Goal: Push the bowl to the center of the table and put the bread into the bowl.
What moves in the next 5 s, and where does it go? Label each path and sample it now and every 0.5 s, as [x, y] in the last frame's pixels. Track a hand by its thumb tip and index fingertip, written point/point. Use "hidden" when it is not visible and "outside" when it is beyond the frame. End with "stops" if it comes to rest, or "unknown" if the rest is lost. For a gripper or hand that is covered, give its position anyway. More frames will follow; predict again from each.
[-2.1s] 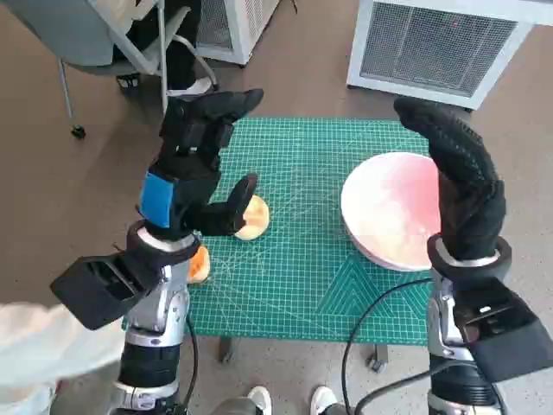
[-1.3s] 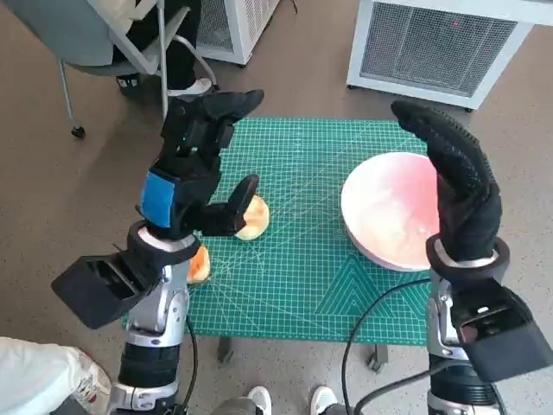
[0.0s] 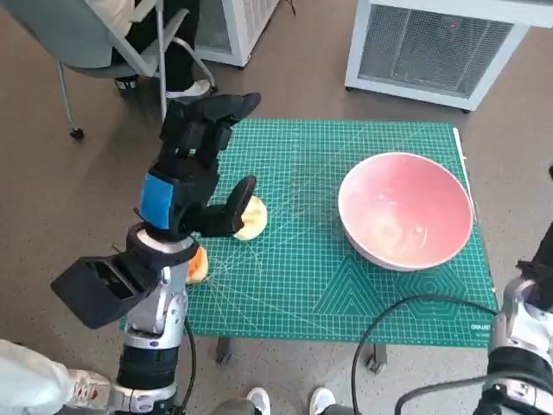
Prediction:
pink bowl: [408, 212] [408, 212] [389, 210] [371, 208] [353, 206] [338, 204] [332, 203] stops
left robot hand: [252, 178]/[258, 97] [250, 178]/[256, 97] [242, 180]/[246, 99] [234, 181]/[236, 101] [227, 184]/[226, 104] [219, 188]/[216, 108] [190, 200]/[194, 124] [145, 216]/[163, 148] [141, 248]/[170, 189] [149, 274]/[185, 223] [158, 281]/[192, 233]
right robot hand: outside [550, 183]/[520, 163] [518, 172]/[486, 157] [487, 161]/[452, 151] [462, 150]/[425, 143] [447, 137]/[409, 132] [457, 125]/[402, 106] [484, 114]/[402, 70] [465, 142]/[382, 92] [454, 160]/[373, 105] [452, 163]/[372, 106]

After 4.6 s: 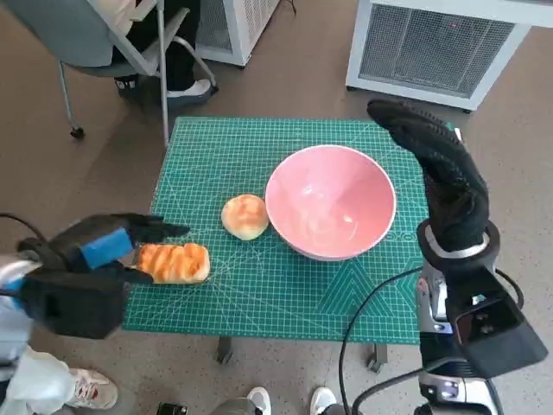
left robot hand: [151, 279]/[188, 230] [160, 281]/[193, 234] [167, 280]/[196, 239] [166, 260]/[189, 236] [164, 196]/[186, 174] [165, 175]/[194, 147] [165, 208]/[200, 167] [167, 252]/[201, 194] [169, 297]/[202, 221] [177, 292]/[209, 229] [181, 288]/[212, 236]
right robot hand: [453, 163]/[372, 107] [452, 163]/[372, 106] [452, 163]/[373, 106] [452, 164]/[376, 107] [453, 164]/[377, 107] [457, 166]/[382, 108] [460, 168]/[386, 110] [459, 169]/[386, 112] [459, 170]/[386, 113] [462, 172]/[389, 115] [464, 174]/[391, 117]

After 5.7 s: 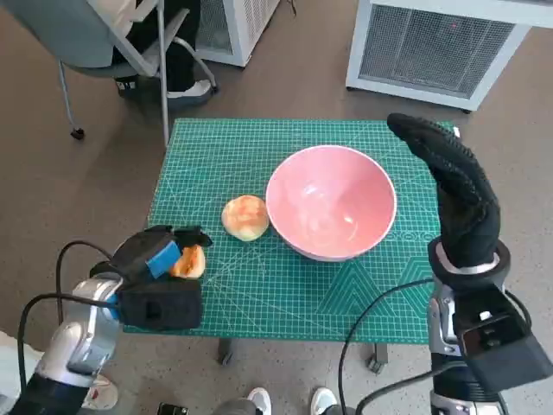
long striped bread: [171, 262] [212, 223] [254, 185] [295, 158] [333, 180] [329, 197] [326, 210] [324, 214] stops
left robot hand: [178, 281]/[210, 243] [222, 246]/[258, 204] [266, 211]/[306, 165] [307, 187]/[350, 140] [337, 211]/[382, 175] [325, 214]/[381, 160] [295, 204]/[350, 134] [249, 195]/[288, 118] [231, 205]/[260, 135] [237, 213]/[261, 155] [244, 221]/[263, 176]
right robot hand: [463, 176]/[391, 119] [462, 174]/[388, 118] [461, 173]/[386, 117] [462, 173]/[387, 117] [475, 178]/[402, 121] [483, 179]/[412, 121] [487, 179]/[417, 121] [484, 177]/[414, 119] [480, 174]/[410, 117] [478, 175]/[406, 118] [476, 176]/[402, 120]

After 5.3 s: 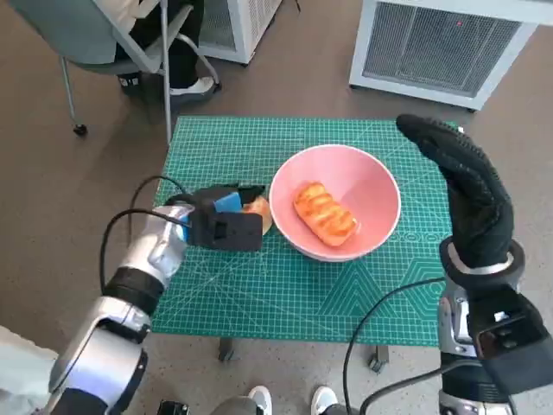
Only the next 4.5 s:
round bread bun: [246, 217] [255, 214] [242, 203] [225, 131] [257, 141] [301, 174] [334, 201] [321, 206] [315, 217] [310, 228]
left robot hand: [247, 226]/[264, 188] [254, 225]/[273, 188] [239, 213]/[259, 183] [216, 154]/[238, 104] [243, 164]/[275, 112] [283, 193]/[327, 147] [316, 215]/[368, 169] [321, 206]/[365, 139] [311, 184]/[328, 100] [302, 163]/[291, 61]
right robot hand: [474, 176]/[400, 121] [474, 176]/[399, 121] [476, 177]/[400, 121] [473, 177]/[399, 121] [471, 176]/[397, 120] [470, 175]/[396, 119] [470, 174]/[396, 118] [475, 175]/[400, 118] [477, 163]/[401, 102] [478, 151]/[402, 86]

